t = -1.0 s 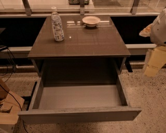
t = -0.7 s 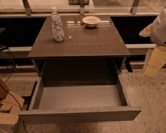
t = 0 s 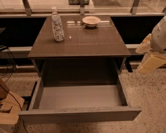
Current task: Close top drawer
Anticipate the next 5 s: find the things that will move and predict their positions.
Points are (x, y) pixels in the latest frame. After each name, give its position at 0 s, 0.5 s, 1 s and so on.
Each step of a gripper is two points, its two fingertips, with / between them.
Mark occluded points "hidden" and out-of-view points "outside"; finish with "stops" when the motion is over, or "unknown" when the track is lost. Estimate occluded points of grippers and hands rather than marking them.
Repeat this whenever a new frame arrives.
gray wooden drawer: (80, 90) (80, 90) (80, 90) (80, 90) (80, 90) (80, 89) (80, 87) (80, 86) (79, 83) (79, 79) (79, 74)
white gripper with yellow fingers: (136, 51)/(138, 71) (132, 64)/(134, 75) (129, 76)/(130, 79) (126, 90)/(127, 94) (122, 105)/(123, 108) (118, 114)/(119, 117) (112, 114)/(112, 116) (110, 112)/(111, 115) (107, 108)/(108, 111) (104, 103)/(104, 105) (102, 97)/(103, 99)

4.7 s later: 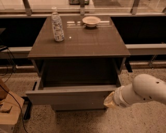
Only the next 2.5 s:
gray wooden drawer: (79, 77) (79, 73) (79, 69) (79, 67) (79, 65) (79, 64)
white gripper with yellow fingers: (104, 102)/(104, 104) (101, 94)/(102, 96) (99, 86)/(99, 89) (98, 81)/(98, 85) (100, 77)/(98, 91) (102, 73)/(98, 97)

